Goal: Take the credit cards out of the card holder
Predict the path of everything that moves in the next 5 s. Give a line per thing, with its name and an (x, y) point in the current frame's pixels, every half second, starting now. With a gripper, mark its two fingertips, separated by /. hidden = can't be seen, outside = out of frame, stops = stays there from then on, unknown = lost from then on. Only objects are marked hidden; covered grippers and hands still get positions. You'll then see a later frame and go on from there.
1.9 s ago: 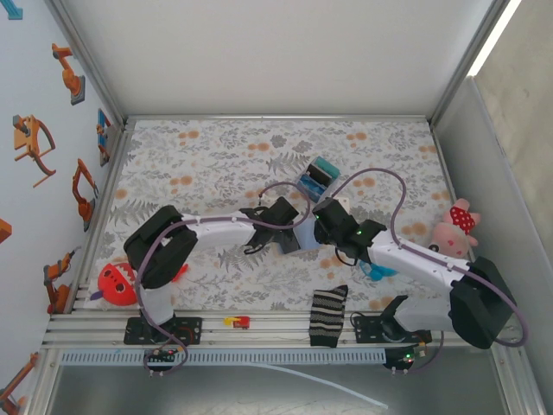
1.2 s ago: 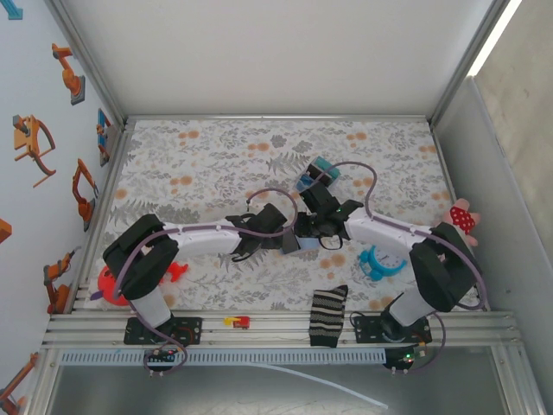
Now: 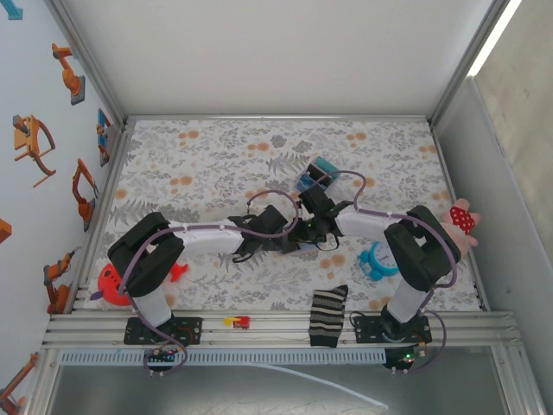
black credit card: (289, 239) (283, 239) (282, 239) (281, 239) (286, 237) (287, 236) (287, 236) (287, 236) (287, 236) (288, 234) (301, 234)
robot's right gripper: (288, 235)/(294, 236) (286, 236)/(288, 237) (284, 233)/(286, 234) (286, 232)/(286, 232) (292, 229)/(292, 229) (292, 230)/(292, 230) (292, 230)/(292, 230) (290, 228)/(291, 230) (287, 231)/(289, 232) (288, 229)/(288, 229) (302, 229)/(302, 229)

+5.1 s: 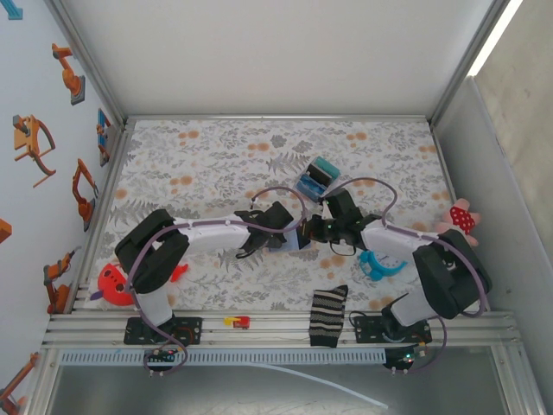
black credit card: (302, 234) (306, 217) (311, 197) (315, 184) (317, 176) (317, 174) (317, 174) (318, 174) (318, 174) (318, 176) hidden
robot's left gripper: (246, 227)/(275, 230) (238, 222)/(267, 225) (234, 220)/(263, 221) (234, 224)/(263, 226) (233, 224)/(263, 225) (233, 224)/(263, 225) (233, 224)/(263, 225) (232, 224)/(262, 225) (232, 225)/(261, 225) (217, 224)/(247, 221) (194, 227)/(224, 217)
robot's right gripper: (303, 229)/(303, 229) (307, 212)/(307, 212) (311, 190)/(311, 190) (313, 174)/(313, 174) (321, 166)/(321, 166) (320, 168)/(320, 168) (317, 165)/(317, 165) (319, 166)/(319, 166) (318, 168)/(322, 165) (323, 175)/(329, 173) (295, 212)/(306, 209)

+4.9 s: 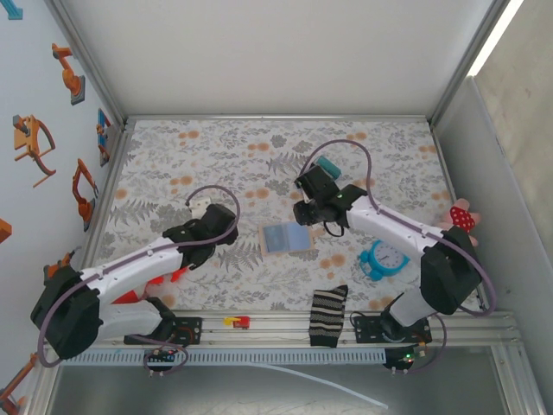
robot's left gripper: (197, 226)/(227, 217) (178, 229)/(205, 215) (172, 234)/(199, 218) (172, 235)/(198, 219) (174, 237)/(200, 221) (175, 234)/(202, 219) (177, 232)/(204, 217) (178, 230)/(205, 216) (200, 226)/(229, 218) (196, 229)/(223, 216) (196, 231)/(223, 217)
robot's right gripper: (299, 209)/(309, 206) (276, 231)/(287, 228) (263, 241)/(274, 237) (264, 246)/(276, 240) (267, 244)/(274, 241) (268, 242)/(269, 242) (265, 243)/(269, 242) (276, 239)/(283, 237) (284, 233)/(290, 232) (270, 242)/(277, 240) (264, 249)/(274, 244)

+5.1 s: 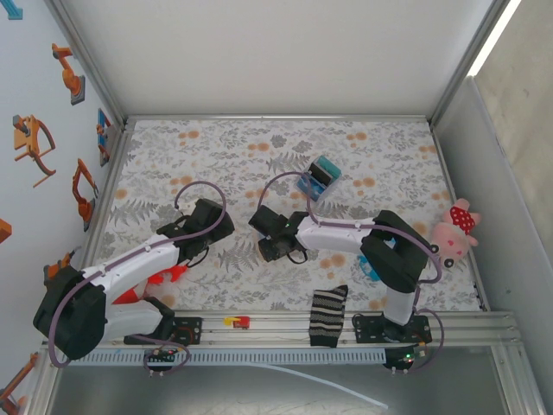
beige card holder with clear sleeves: (280, 239) (280, 239) (281, 237) (282, 235) (283, 233) (287, 232) (289, 231) (287, 231) stops
robot's left gripper: (197, 231)/(223, 217) (198, 231)/(224, 217) (213, 228)/(241, 220) (230, 232)/(258, 227) (244, 235)/(272, 234) (243, 234)/(272, 233) stops
robot's right gripper: (264, 250)/(274, 245) (266, 249)/(272, 246) (273, 244)/(273, 244) (279, 236)/(279, 236) (285, 232)/(285, 232) (300, 230)/(303, 230) (309, 220)/(310, 220) (290, 227)/(291, 227) (285, 228)/(289, 228) stops

